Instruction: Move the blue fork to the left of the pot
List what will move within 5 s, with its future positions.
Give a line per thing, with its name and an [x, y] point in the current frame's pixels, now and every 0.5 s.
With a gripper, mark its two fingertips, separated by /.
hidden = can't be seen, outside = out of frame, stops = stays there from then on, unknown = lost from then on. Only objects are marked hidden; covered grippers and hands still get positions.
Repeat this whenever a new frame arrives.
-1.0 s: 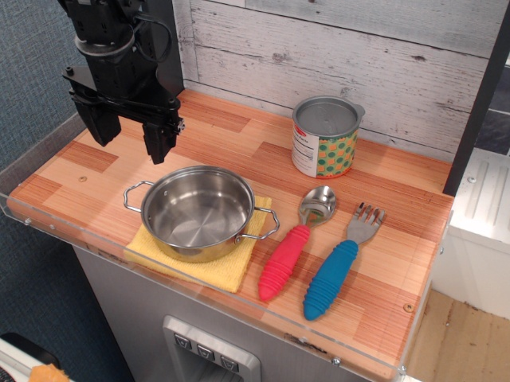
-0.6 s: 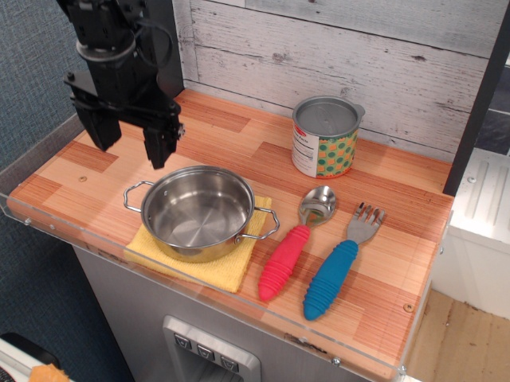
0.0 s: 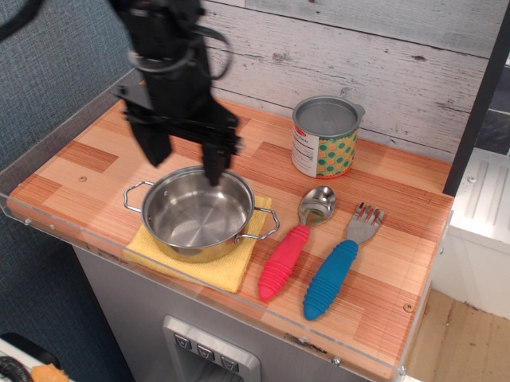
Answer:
blue-handled fork: [342, 263] [342, 263] [342, 263] [342, 263] [342, 263] [344, 266] [346, 271] [288, 232] [190, 184] [143, 163] [125, 150]
black robot gripper: [157, 165]/[214, 184] [255, 202]/[318, 227] [321, 236]/[386, 263] [320, 253]/[384, 279] [322, 260]/[384, 285] [329, 266]/[373, 284] [338, 271]/[365, 281] [282, 227]/[312, 237] [186, 175]/[214, 185] [137, 160]/[164, 168] [121, 148]/[146, 157]

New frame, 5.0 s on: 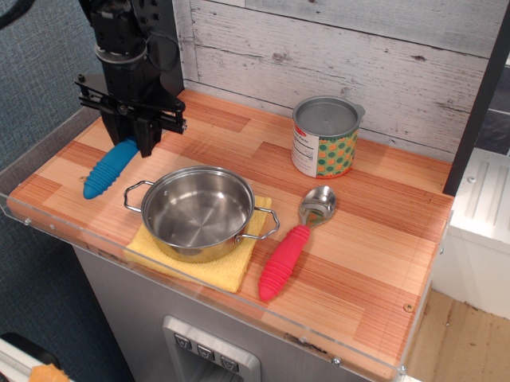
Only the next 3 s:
blue-handled fork: [125, 150] [129, 159] [135, 168] [137, 171] [139, 177] stops
black robot gripper: [121, 148]/[146, 157] [125, 157]/[148, 165] [130, 166]/[152, 174] [130, 170]/[156, 177] [120, 174]/[162, 185] [103, 153]/[152, 165] [120, 114]/[175, 128]

